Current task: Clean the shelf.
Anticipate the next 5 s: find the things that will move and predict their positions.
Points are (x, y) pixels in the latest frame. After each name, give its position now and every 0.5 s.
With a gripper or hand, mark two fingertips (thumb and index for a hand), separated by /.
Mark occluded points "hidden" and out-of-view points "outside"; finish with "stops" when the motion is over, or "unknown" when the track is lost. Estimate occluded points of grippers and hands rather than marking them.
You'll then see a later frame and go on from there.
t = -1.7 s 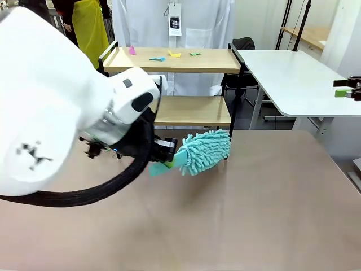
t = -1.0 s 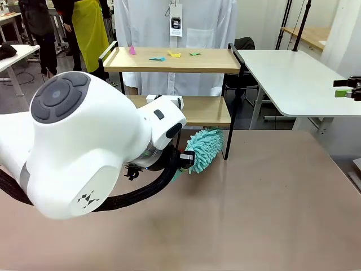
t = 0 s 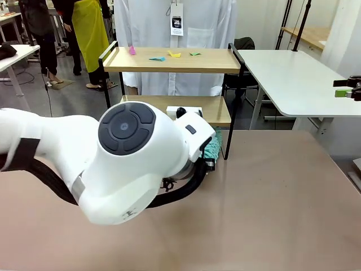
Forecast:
teal microfiber duster: (205, 152) (204, 154) (203, 156) (196, 156) (177, 154) (157, 151) (140, 148) hidden hidden hidden (168, 139)
robot's left gripper: (199, 172)/(195, 172) (200, 181)/(196, 181) (199, 183)/(195, 183) (189, 178)/(185, 178) (168, 181)/(164, 181) (153, 174)/(149, 174) (134, 169)/(130, 169) (117, 158)/(113, 158) (120, 160)/(116, 159) (143, 145)/(139, 145) (158, 145)/(154, 145)

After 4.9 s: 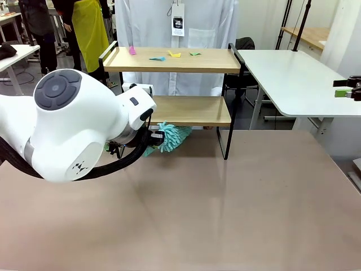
teal microfiber duster: (168, 139) (168, 138) (168, 137) (147, 153) (119, 155) (105, 150) (99, 145) stops
human hand on the right: (204, 124)/(206, 129) (204, 124)/(206, 129) (204, 124)/(206, 129) (204, 124)/(206, 129) (204, 124)/(206, 129) (204, 124)/(206, 129) (204, 124)/(206, 129) (201, 117)/(203, 122) (187, 81)/(187, 88) (166, 57)/(160, 61) (157, 47)/(149, 51)
robot's left gripper: (155, 144)/(152, 144) (172, 149)/(169, 148) (148, 134)/(145, 133) (110, 138)/(107, 138) (64, 138)/(62, 136) (39, 114)/(39, 113) stops

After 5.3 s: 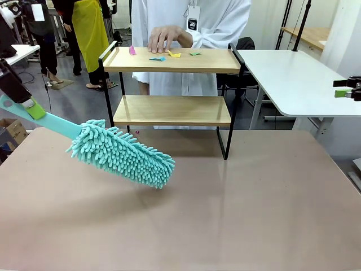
teal microfiber duster: (99, 145) (99, 145) (132, 119) (183, 70) (212, 9) (214, 12) (213, 30) (209, 43) (204, 47) (198, 52) (149, 47)
blue paper scrap: (158, 59) (158, 59) hidden hidden (158, 59) (158, 59) (158, 59) (158, 59) (158, 59) (158, 59) (126, 66)
human hand on the left: (152, 119)/(149, 124) (152, 119)/(149, 125) (149, 120)/(146, 126) (146, 122)/(143, 127) (145, 124)/(142, 129) stops
human hand on the right: (157, 47)/(149, 51) (157, 47)/(149, 51) (158, 40)/(150, 42) (166, 40)/(160, 40) (199, 88)/(200, 92) (204, 124)/(207, 128) (203, 124)/(206, 129) stops
robot's left gripper: (40, 116)/(40, 114) (40, 116)/(40, 114) (59, 105)/(59, 104) (111, 43)/(110, 45) outside (191, 14)/(186, 15) (205, 24)/(200, 25) (210, 48)/(205, 48) (212, 56)/(207, 57) (190, 56)/(185, 57) (146, 55)/(141, 55)

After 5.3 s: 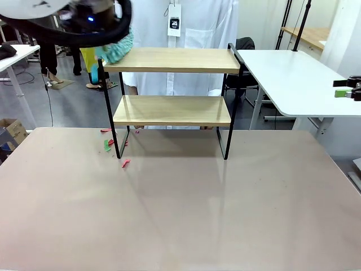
teal microfiber duster: (114, 44) (78, 20) (86, 2) (122, 6) (141, 24) (133, 93) (139, 161) (139, 162) (140, 163) (144, 163) (162, 156)
pink paper scrap: hidden (72, 124) (60, 132) (60, 132) (60, 132) (60, 132) hidden hidden hidden hidden hidden
blue paper scrap: (95, 74) (122, 151) (124, 152) (124, 152) (124, 152) (124, 152) hidden hidden hidden hidden hidden
robot's left gripper: (106, 47)/(101, 47) (73, 15)/(67, 13) outside outside (54, 7)/(53, 9) (58, 70)/(58, 69) (77, 135)/(76, 133) (79, 139)/(78, 137) (79, 139)/(78, 137) (82, 142)/(82, 140) (98, 136)/(97, 134)
robot's right gripper: (334, 85)/(336, 93) (333, 85)/(336, 93) (333, 85)/(336, 93) (333, 85)/(336, 93) (333, 85)/(336, 93) (334, 85)/(336, 93) (334, 85)/(336, 93) (334, 85)/(336, 93) (334, 85)/(336, 93) (329, 85)/(337, 93) (319, 92)/(345, 97)

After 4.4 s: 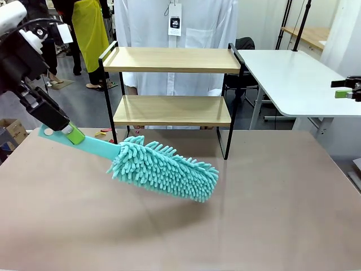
teal microfiber duster: (140, 164) (159, 157) (177, 150) (178, 151) (183, 143) (185, 144) (186, 148) stops
robot's left gripper: (80, 140)/(79, 138) (95, 138)/(95, 136) (109, 136)/(109, 134) (110, 140)/(110, 138) (119, 135)/(118, 132) (124, 140)/(124, 138) (125, 141)/(125, 139) (125, 141)/(125, 139) (125, 141)/(125, 139) (125, 141)/(124, 139) (121, 145)/(120, 131)
robot's right gripper: (331, 86)/(336, 94) (324, 86)/(350, 91) (279, 124)/(293, 132) (274, 126)/(286, 134) (264, 135)/(273, 146) (253, 139)/(260, 152) (241, 142)/(250, 154) (225, 149)/(232, 159) (225, 153)/(227, 157) stops

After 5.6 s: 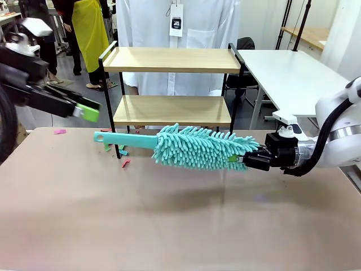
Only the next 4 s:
teal microfiber duster: (186, 147) (186, 147) (188, 138) (217, 81) (262, 35) (303, 35) (325, 47) (317, 78) (309, 110)
robot's left gripper: (94, 115)/(97, 107) (44, 100)/(54, 92) (46, 104)/(55, 95) stops
robot's right gripper: (225, 155)/(227, 157) (225, 155)/(227, 158) (228, 146)/(230, 149) (262, 87)/(264, 90) (314, 38)/(312, 40) (359, 41)/(355, 42) (354, 75)/(349, 75) (333, 112)/(329, 113) (326, 120)/(322, 120)

